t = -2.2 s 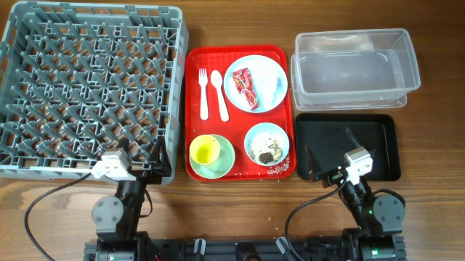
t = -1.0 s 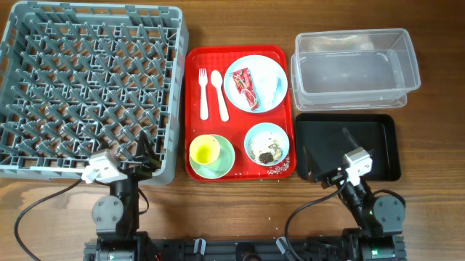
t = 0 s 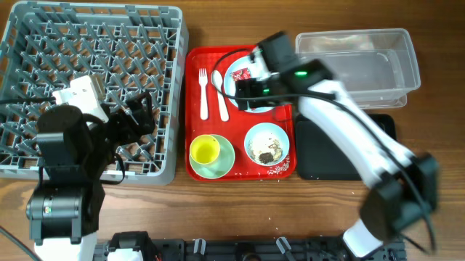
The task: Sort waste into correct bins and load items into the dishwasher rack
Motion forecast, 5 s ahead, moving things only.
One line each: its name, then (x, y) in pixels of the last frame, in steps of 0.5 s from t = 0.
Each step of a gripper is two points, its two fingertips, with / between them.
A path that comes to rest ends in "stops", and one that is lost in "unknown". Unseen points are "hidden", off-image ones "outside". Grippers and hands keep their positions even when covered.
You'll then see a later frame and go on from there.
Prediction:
red snack wrapper: (246, 88) (247, 88) (314, 73) (329, 70) (326, 71) (324, 73) (321, 72) hidden (320, 72) (320, 72) hidden
crumpled white napkin: hidden hidden (270, 88) hidden hidden hidden hidden hidden (343, 67) stops
yellow cup: (205, 150) (205, 150) (205, 150) (205, 150) (205, 150) (205, 150) (205, 150) (205, 150) (207, 149) (206, 134) (208, 110)
robot's left gripper: (109, 105)/(148, 96) (115, 105)/(152, 94) (121, 106)/(157, 95) (122, 104)/(161, 103) (108, 134)/(151, 131) (114, 135)/(156, 133) (146, 135)/(175, 128) (196, 145)/(206, 145) (131, 143)/(158, 130) (132, 145)/(156, 135) (171, 108)/(184, 103)
robot's right gripper: (238, 97)/(268, 94) (252, 100)/(253, 100) (336, 50)/(343, 52) (271, 66)/(290, 65) (265, 86)/(272, 86) (319, 34)/(324, 36) (317, 44)/(351, 51) (311, 72)/(341, 77) (207, 143)/(233, 137) (220, 146)/(221, 146) (235, 93)/(235, 93)

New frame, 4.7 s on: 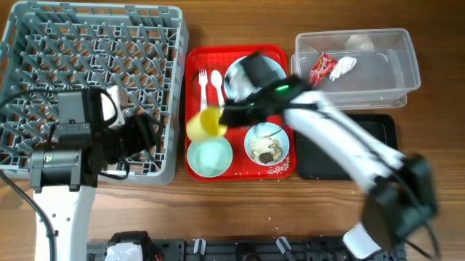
yellow cup: (206, 125) (210, 100) (186, 114) (161, 128) (142, 130) (146, 127) stops
light blue bowl: (267, 144) (267, 144) (267, 144) (267, 144) (267, 144) (267, 144) (267, 144) (267, 144) (269, 146) (283, 145) (302, 140)
rice and food scraps: (266, 149) (266, 149) (266, 149) (266, 149) (266, 149) (266, 149) (266, 149) (266, 149) (269, 151) (284, 153) (307, 153)
robot's left gripper: (140, 134)/(163, 124) (186, 107)/(188, 109) (193, 114)/(191, 116) (154, 128)/(167, 119) (119, 138)/(136, 128) (130, 139)/(160, 125) (126, 138)/(159, 122) (131, 132)/(159, 119) (107, 141)/(146, 126) stops
robot's right gripper: (221, 117)/(221, 117) (222, 92)/(222, 92) (205, 105)/(209, 95) (243, 102)/(259, 99) (247, 102)/(266, 98) (247, 103)/(266, 99) (251, 105)/(272, 102) (257, 118)/(275, 116) (248, 153)/(252, 153) (251, 147)/(252, 147) (289, 126)/(289, 126)

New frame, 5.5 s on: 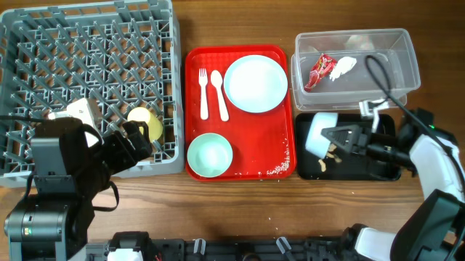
light blue bowl: (321, 135) (324, 133) (324, 132) (287, 138) (267, 144) (262, 134) stops
rice and food scraps: (329, 154) (333, 157) (334, 158) (339, 149) stops
robot's left gripper: (106, 142)/(146, 126) (106, 142)/(145, 126) (106, 142)/(145, 126) (106, 142)/(145, 126) (106, 142)/(145, 126) (106, 141)/(145, 125) (106, 141)/(145, 125) (105, 141)/(145, 125) (106, 141)/(145, 125) (106, 141)/(145, 125) (143, 106)/(177, 97)
robot's right gripper: (323, 131)/(323, 131) (327, 133)/(327, 133) (324, 132)/(324, 132) (274, 146)/(274, 146) (242, 143)/(261, 139) (248, 110)/(285, 98) (304, 141)/(346, 119) (315, 135)/(352, 128) (316, 139)/(350, 133) stops

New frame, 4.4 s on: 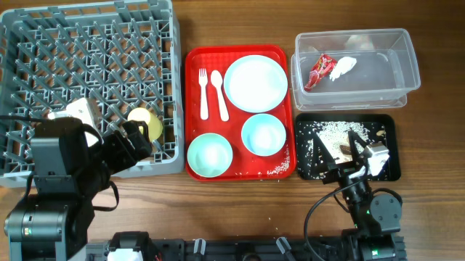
white plastic fork: (203, 94) (203, 94) (203, 94) (205, 94) (182, 83) (162, 86) (161, 93) stops
white plastic spoon: (219, 95) (219, 95) (219, 95) (219, 95) (219, 95) (219, 95) (212, 91) (199, 85) (185, 78) (168, 88) (169, 90)
robot's left gripper: (106, 141)/(145, 125) (125, 116)/(161, 104) (196, 81)/(217, 79) (205, 95)/(208, 95) (195, 82)/(195, 82) (160, 85)/(173, 83) (206, 78)/(220, 77) (217, 99)/(221, 98) (204, 89)/(204, 89) (154, 85)/(174, 84) (206, 76)/(223, 76)

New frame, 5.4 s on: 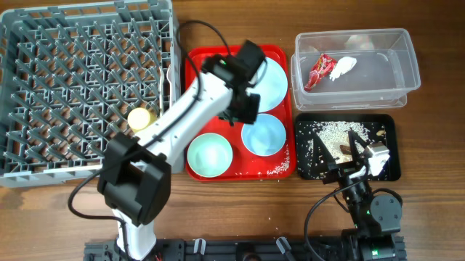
light blue bowl: (264, 135) (253, 124) (192, 90) (127, 64) (136, 71) (148, 82) (157, 93) (158, 95) (158, 95) (158, 95) hidden
green bowl: (210, 155) (210, 155) (210, 155) (210, 155) (210, 155) (210, 155) (210, 155) (210, 155) (210, 156) (231, 154) (203, 107)
robot's left gripper: (236, 117)/(250, 120) (240, 134)/(240, 134) (148, 76)/(148, 76) (115, 70)/(115, 70) (135, 70)/(138, 71) (142, 78)/(168, 82) (214, 84)/(237, 81) (208, 123)/(225, 121) (188, 148)/(206, 148) (214, 156)/(215, 156) (190, 121)/(190, 121)

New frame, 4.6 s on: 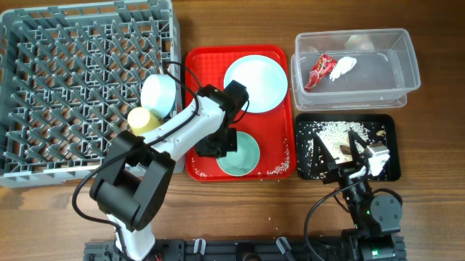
green bowl: (238, 154) (194, 96) (101, 79) (109, 80) (107, 84) (106, 91) (106, 94) (106, 97) (108, 99) (105, 99) (92, 88)
robot's left gripper: (217, 157)/(217, 157) (160, 100)/(160, 100) (91, 89)/(91, 89) (102, 86)/(102, 86) (111, 93)/(134, 93) (74, 105)/(98, 89) (79, 107)/(93, 96) (85, 111)/(85, 111) (68, 90)/(77, 87) (71, 118)/(86, 102) (92, 112)/(92, 112)

